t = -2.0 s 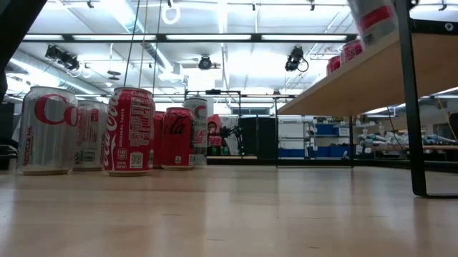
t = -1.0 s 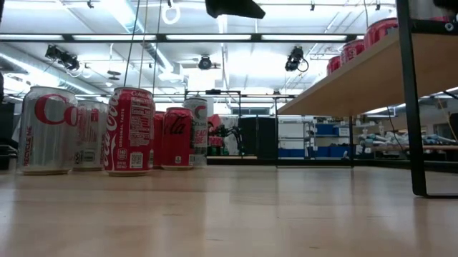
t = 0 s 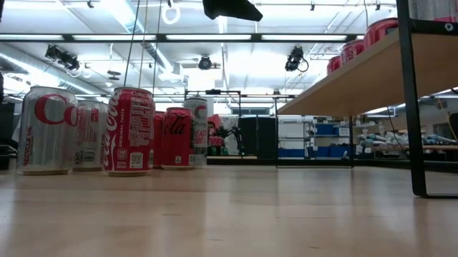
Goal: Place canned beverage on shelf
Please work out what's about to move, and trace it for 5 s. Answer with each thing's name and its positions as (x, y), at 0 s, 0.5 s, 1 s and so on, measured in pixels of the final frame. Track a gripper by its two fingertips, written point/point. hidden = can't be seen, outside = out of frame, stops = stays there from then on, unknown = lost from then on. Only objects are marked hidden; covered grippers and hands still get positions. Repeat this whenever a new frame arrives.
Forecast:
tall white can with red band: (435, 7) (435, 7) (435, 7) (435, 7) (433, 7) (430, 7) (426, 7) (421, 7) (415, 7) (409, 7) (408, 7)
robot's left gripper: (262, 17)/outside (268, 24)/outside (260, 31)/(268, 1) (254, 41)/(260, 13) (253, 46)/(258, 21) (253, 46)/(258, 21) (245, 35)/(245, 5) (243, 39)/(242, 12) (243, 40)/(243, 11) (243, 40)/(243, 11) (243, 40)/(246, 14)
robot's right gripper: outside outside outside outside/(382, 8) outside/(393, 9) outside/(391, 11) outside/(385, 17) outside/(388, 17) (404, 3)/(379, 19) (403, 4)/(376, 21) outside/(359, 1)

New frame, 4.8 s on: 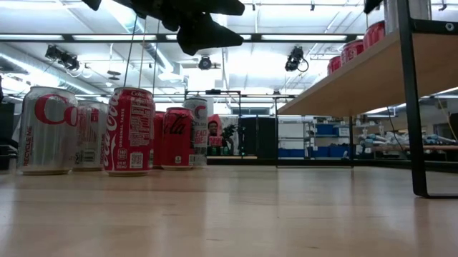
robot's left gripper: (243, 40)/(243, 11) (244, 55)/(253, 37) (245, 59)/(248, 55) (233, 66)/(234, 62) (208, 65)/(210, 53) (194, 81)/(200, 77) (205, 94)/(212, 87) (209, 97)/(213, 91) (202, 101)/(207, 95) (203, 103)/(207, 96) (198, 112)/(201, 109)
robot's right gripper: outside/(365, 10) outside/(360, 7) outside/(342, 13) outside/(309, 7) (294, 4)/(295, 11) (298, 4)/(297, 11) (300, 13)/(298, 18) (305, 8)/(303, 15) (306, 6)/(304, 13) stops

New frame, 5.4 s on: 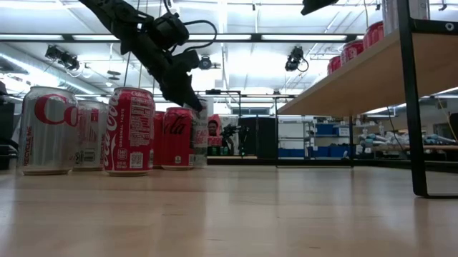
tall white can with pink band: (195, 133) (231, 92) (266, 51) (305, 27) (336, 18) (342, 21) (342, 24) (343, 24) (339, 21) (339, 11) (339, 3)
robot's left gripper: (199, 112)/(202, 109) (217, 77)/(223, 69) (257, 31)/(267, 15) (294, 2)/outside (320, 0)/outside (324, 5)/outside (323, 6)/outside (326, 4)/outside outside outside outside
robot's right gripper: (304, 6)/(303, 15) (307, 6)/(306, 15) (314, 5)/(313, 12) outside outside outside outside outside outside outside outside

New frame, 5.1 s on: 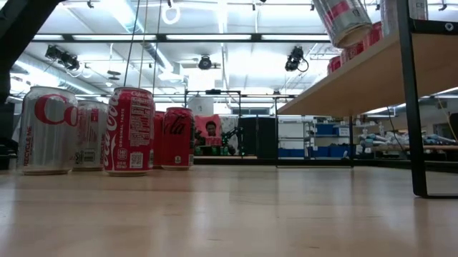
tall white can with pink band: (339, 2) (331, 2) (335, 6) (341, 17) (342, 22) (344, 22) (348, 22) stops
robot's left gripper: outside outside outside (328, 1)/outside (329, 4)/outside (329, 4)/outside (331, 1)/outside outside outside outside (288, 2)/outside

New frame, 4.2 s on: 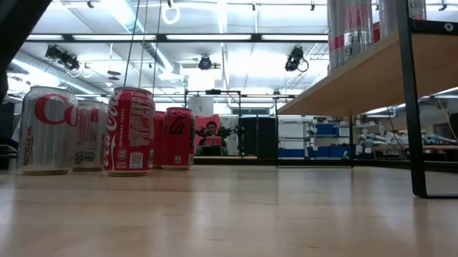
robot's left gripper: outside outside (289, 34)/(301, 31) (285, 49)/(296, 49) (290, 42)/(306, 33) (297, 32)/(314, 18) (302, 18)/outside (305, 15)/outside (304, 21)/(322, 1) (308, 43)/(327, 27) (311, 45)/(330, 30)
robot's right gripper: outside outside outside outside outside outside outside outside outside/(344, 2) outside outside

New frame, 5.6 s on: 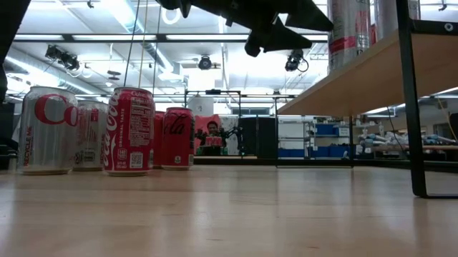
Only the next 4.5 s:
robot's left gripper: (312, 43)/(331, 28) (312, 43)/(331, 27) (312, 43)/(331, 28) (312, 43)/(331, 27) (312, 43)/(331, 27) (313, 42)/(333, 25) (289, 48)/(302, 41) (257, 65)/(261, 64) (219, 59)/(220, 54) (216, 66)/(217, 62)

